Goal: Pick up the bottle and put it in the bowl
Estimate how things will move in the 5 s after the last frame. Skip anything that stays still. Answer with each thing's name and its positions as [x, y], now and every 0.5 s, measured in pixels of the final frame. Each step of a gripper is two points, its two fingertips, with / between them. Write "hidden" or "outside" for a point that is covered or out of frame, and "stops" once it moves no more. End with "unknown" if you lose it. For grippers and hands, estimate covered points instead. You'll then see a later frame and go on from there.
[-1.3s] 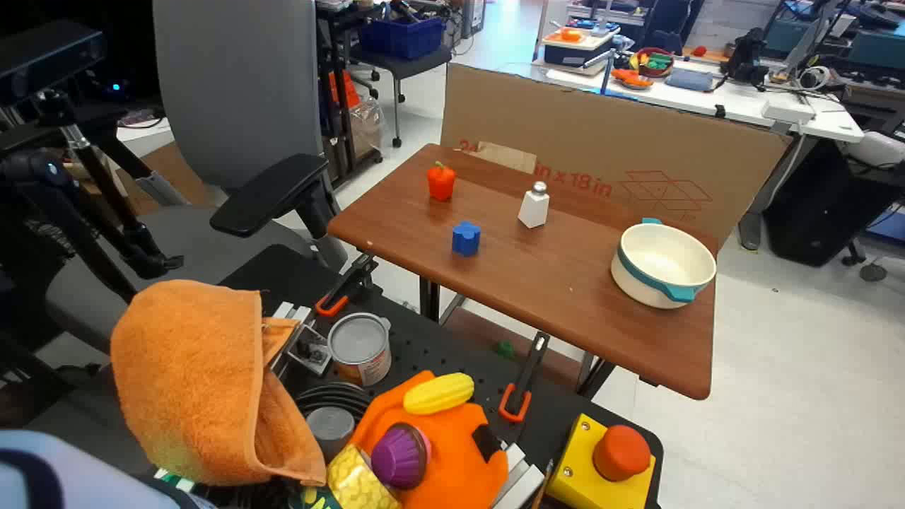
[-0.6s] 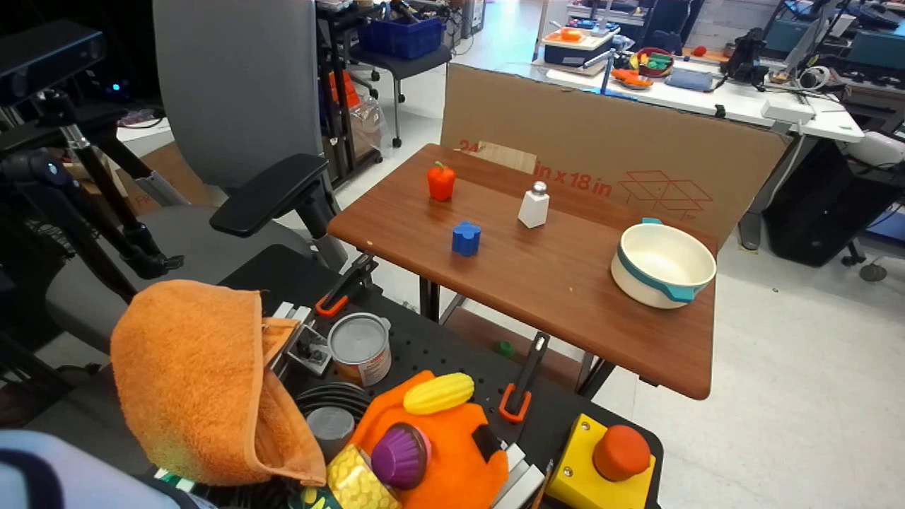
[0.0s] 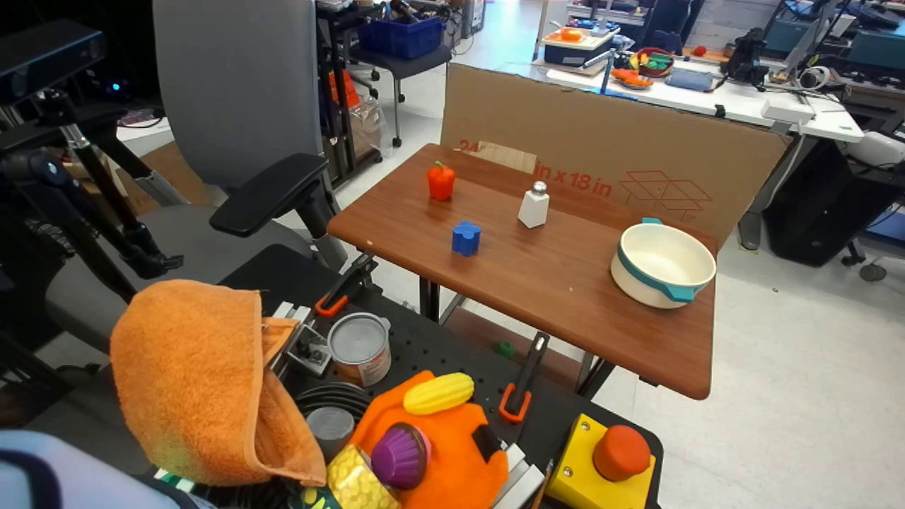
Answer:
white salt shaker bottle with silver cap: [534, 206] [534, 206] [534, 206] [534, 206] [534, 206] [538, 199] [572, 159] [630, 160] [658, 196] [668, 240] [670, 261]
gripper: outside [571, 78]/[507, 65] [576, 146]/[524, 130] [571, 184]/[525, 169] [555, 191]/[515, 179] [545, 203]/[529, 198] [575, 160]/[558, 155] [650, 149]/[627, 144] [692, 214]/[667, 206] [685, 264]/[663, 255] [686, 270]/[667, 261]

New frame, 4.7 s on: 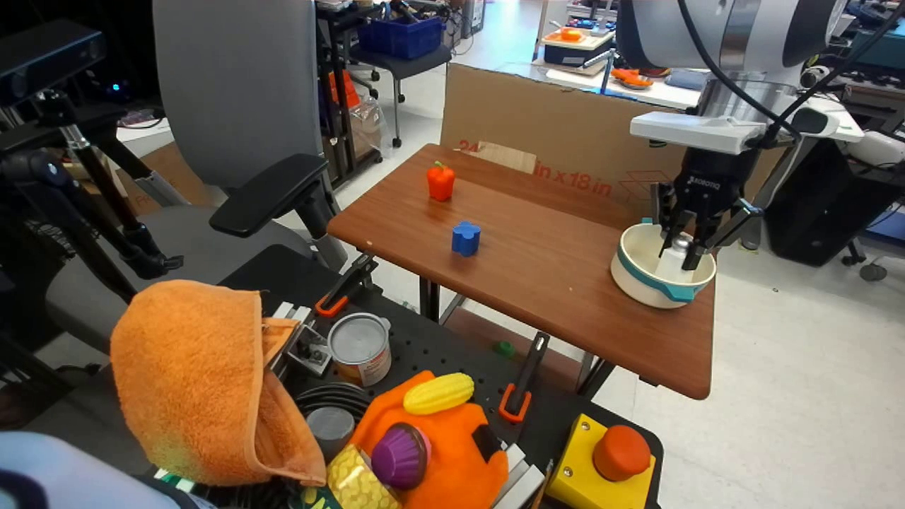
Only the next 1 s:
gripper: [688, 269]/[667, 259] [681, 268]/[661, 258] [689, 253]/[644, 232]

